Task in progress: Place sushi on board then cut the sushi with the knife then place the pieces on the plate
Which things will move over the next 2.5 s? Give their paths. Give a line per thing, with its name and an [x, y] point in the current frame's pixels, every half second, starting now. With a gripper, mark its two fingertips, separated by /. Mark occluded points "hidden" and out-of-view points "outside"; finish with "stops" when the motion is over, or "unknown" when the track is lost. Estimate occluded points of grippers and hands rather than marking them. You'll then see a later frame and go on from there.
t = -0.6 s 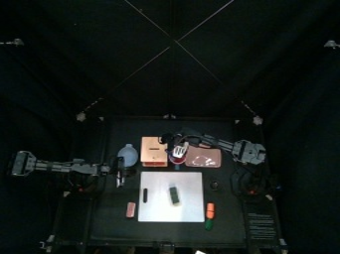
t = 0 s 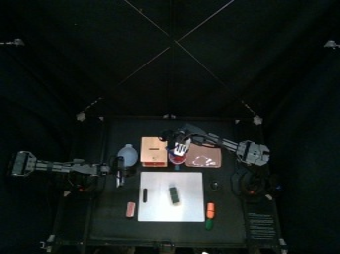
red plastic knife: [178, 157] [182, 152] [188, 150] [184, 168] [180, 179] [177, 183]
left gripper: [139, 171]/[139, 173] [141, 170]/[141, 172] [142, 168]/[142, 170] [142, 168]/[142, 170] [149, 172]/[149, 177] [157, 176]/[157, 186]
right gripper: [177, 155]/[180, 157] [185, 149]/[186, 151] [195, 147]/[195, 150] [193, 166]/[193, 169] [188, 177]/[189, 179] [185, 180]/[185, 183]

